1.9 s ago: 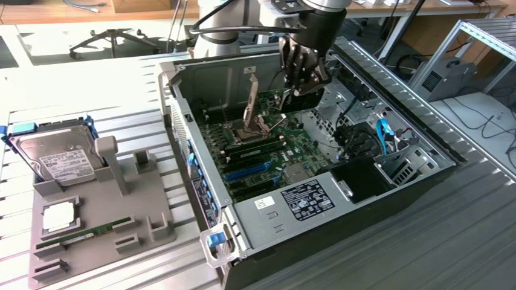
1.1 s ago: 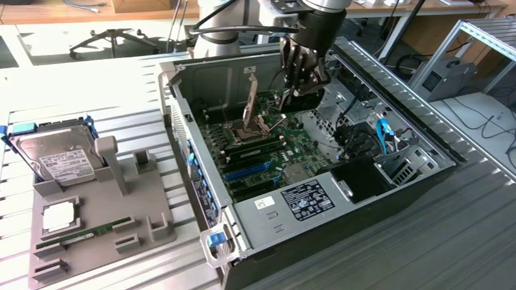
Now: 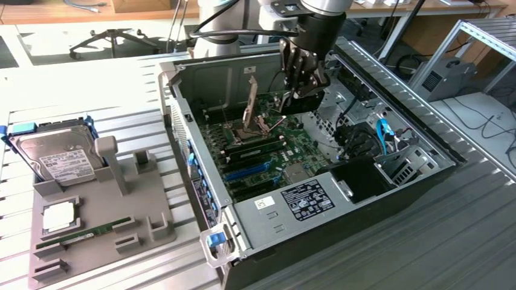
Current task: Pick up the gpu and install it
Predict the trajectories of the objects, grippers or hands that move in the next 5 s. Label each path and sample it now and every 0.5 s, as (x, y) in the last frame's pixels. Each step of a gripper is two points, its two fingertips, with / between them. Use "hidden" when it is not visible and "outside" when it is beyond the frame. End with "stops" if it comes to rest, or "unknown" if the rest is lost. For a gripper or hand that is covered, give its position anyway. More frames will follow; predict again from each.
graphics card with metal bracket: (286, 106) (286, 106) (286, 108) (287, 109) (287, 110) (288, 111) (289, 112) (289, 113) stops
gripper: (289, 98)/(293, 104) (288, 98)/(292, 104) (289, 100)/(293, 106) (290, 101)/(294, 107) (290, 102)/(294, 108) (291, 103)/(295, 109) (291, 104)/(295, 110) (292, 105)/(296, 111) stops

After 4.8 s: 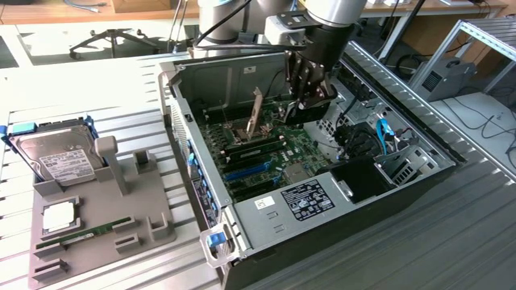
graphics card with metal bracket: (291, 116) (292, 117) (292, 118) (293, 119) (293, 120) (294, 121) (294, 122) (295, 123) stops
gripper: (294, 108)/(298, 114) (294, 109)/(299, 115) (295, 110)/(299, 116) (296, 111)/(300, 118) (296, 112)/(301, 119) (297, 113)/(301, 120) (297, 114)/(302, 121) stops

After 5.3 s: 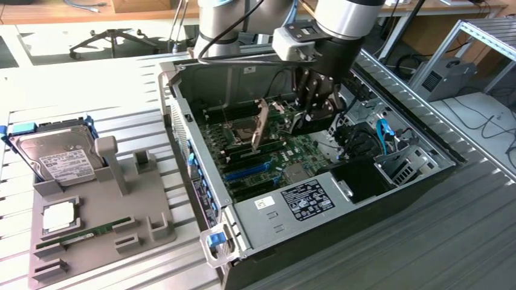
graphics card with metal bracket: (297, 126) (297, 127) (297, 128) (296, 129) (294, 130) (291, 131) (288, 132) (287, 133) stops
gripper: (300, 118)/(304, 125) (301, 119)/(305, 126) (301, 120)/(305, 127) (299, 121)/(304, 128) (297, 122)/(301, 128) (293, 123)/(297, 130) (291, 124)/(295, 131) (289, 125)/(293, 132) stops

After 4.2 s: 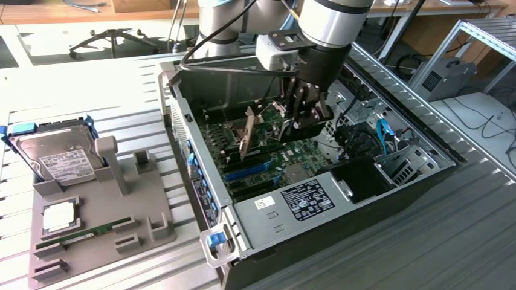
graphics card with metal bracket: (285, 134) (284, 134) (282, 134) (281, 134) (280, 134) (279, 134) (277, 134) (276, 134) (273, 131) stops
gripper: (289, 125)/(293, 132) (288, 126)/(292, 133) (286, 127)/(290, 134) (285, 127)/(289, 134) (284, 127)/(288, 134) (282, 127)/(286, 133) (280, 127)/(284, 134) (278, 127)/(282, 134) (275, 122)/(279, 129) stops

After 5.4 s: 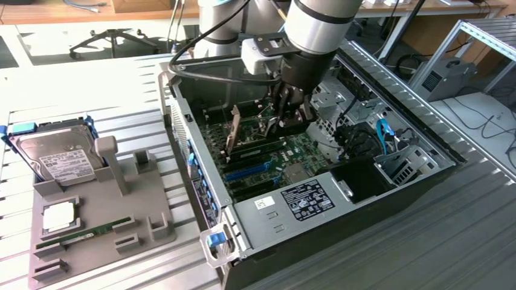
graphics card with metal bracket: (272, 129) (272, 130) (271, 130) (270, 131) (269, 132) (268, 133) (268, 134) (268, 135) stops

